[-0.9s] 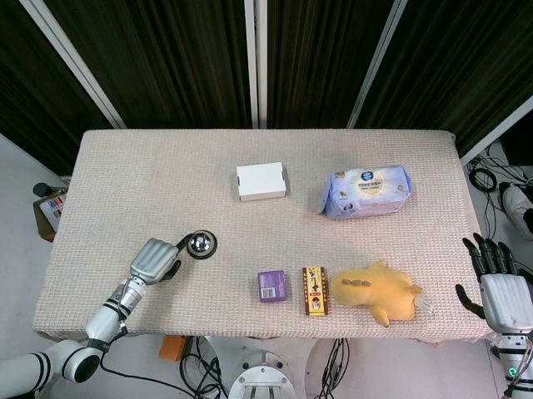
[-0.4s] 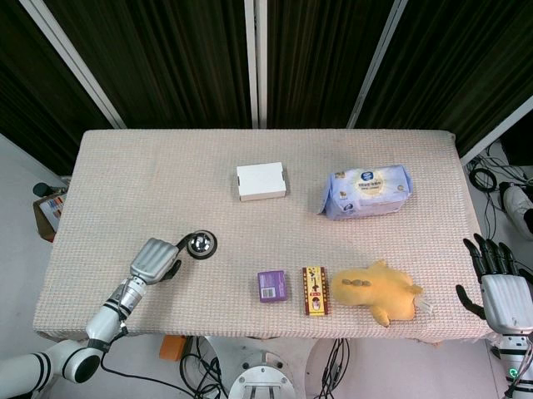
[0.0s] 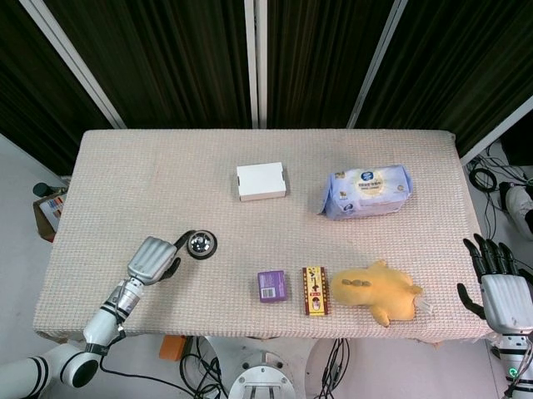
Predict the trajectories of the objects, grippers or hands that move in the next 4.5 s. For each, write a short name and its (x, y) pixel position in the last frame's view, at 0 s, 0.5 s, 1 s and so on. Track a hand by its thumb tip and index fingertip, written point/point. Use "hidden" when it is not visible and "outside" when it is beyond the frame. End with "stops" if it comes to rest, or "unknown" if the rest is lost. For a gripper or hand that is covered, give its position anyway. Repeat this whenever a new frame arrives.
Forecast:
left robot hand: (178, 259)/(193, 232) (181, 268)/(197, 241) (181, 266)/(197, 239) (182, 265)/(196, 239) (182, 266)/(196, 240) (182, 267)/(195, 242) (182, 264)/(197, 238) (183, 263)/(198, 236) (183, 266)/(198, 239) (152, 275)/(149, 229)

